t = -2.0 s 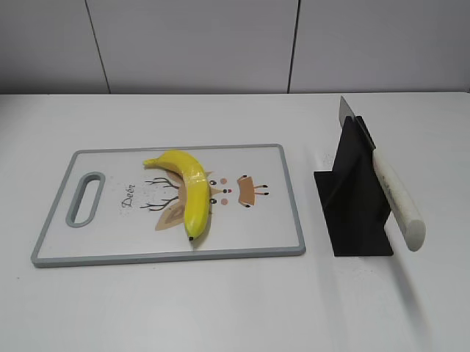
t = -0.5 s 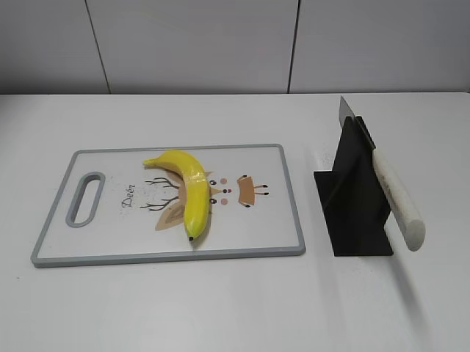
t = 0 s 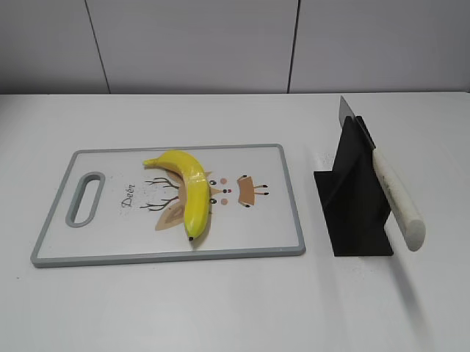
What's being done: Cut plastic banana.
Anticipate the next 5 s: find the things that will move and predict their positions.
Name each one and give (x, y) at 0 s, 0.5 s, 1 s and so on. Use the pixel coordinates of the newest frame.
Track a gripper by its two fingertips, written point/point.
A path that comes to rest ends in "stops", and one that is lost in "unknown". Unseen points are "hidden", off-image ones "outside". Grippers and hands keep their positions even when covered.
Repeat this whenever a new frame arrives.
white-handled kitchen knife: (382, 172) (382, 172) (382, 172) (382, 172) (382, 172) (382, 172) (389, 164) (399, 146) (398, 113) (392, 28) (363, 16)
robot's right gripper: outside outside outside (374, 190)/(420, 186) (367, 227)/(408, 223) (378, 231)/(394, 230) (378, 223)/(394, 223) (400, 202)/(417, 202) (420, 144)/(437, 145) (424, 57)/(440, 55) (400, 49)/(411, 43)

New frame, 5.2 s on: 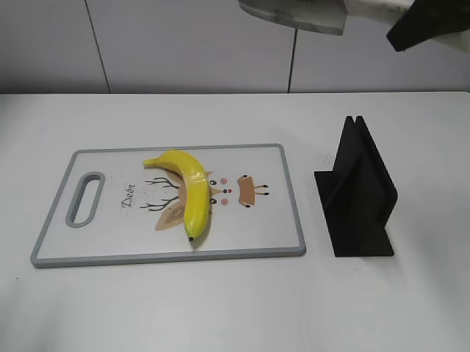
white-handled kitchen knife: (351, 12) (294, 39) (239, 68) (201, 103) (209, 133) (217, 160) (208, 120) (199, 80) (218, 60) (261, 48) (279, 32)
robot's left gripper: outside outside/(17, 65) (139, 42)/(141, 86) (160, 91)/(159, 126) (160, 125)/(160, 126) (177, 186)/(177, 187) (174, 184)/(174, 186) (146, 102)/(146, 104) (135, 70)/(141, 94) (53, 20)/(88, 52) outside
robot's right gripper: (383, 39)/(391, 33) (347, 49)/(348, 40) (298, 74)/(296, 65) (260, 96)/(258, 87) (263, 102)/(260, 94) (279, 176)/(279, 168) (279, 175)/(279, 167) (281, 91)/(281, 81) (293, 70)/(293, 60) (305, 63)/(307, 56) (325, 29)/(336, 29)

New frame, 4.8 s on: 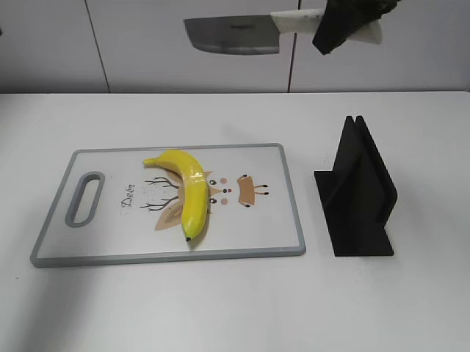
white-handled kitchen knife: (279, 32) hidden (406, 95) (402, 108) (395, 128) (388, 151) (384, 174) stops
robot's right gripper: (316, 45)/(323, 41) outside (424, 69)/(440, 71) (414, 148)/(429, 149) (405, 159)/(420, 161) (395, 183)/(409, 185) (363, 202)/(415, 208) (432, 227)/outside outside outside outside

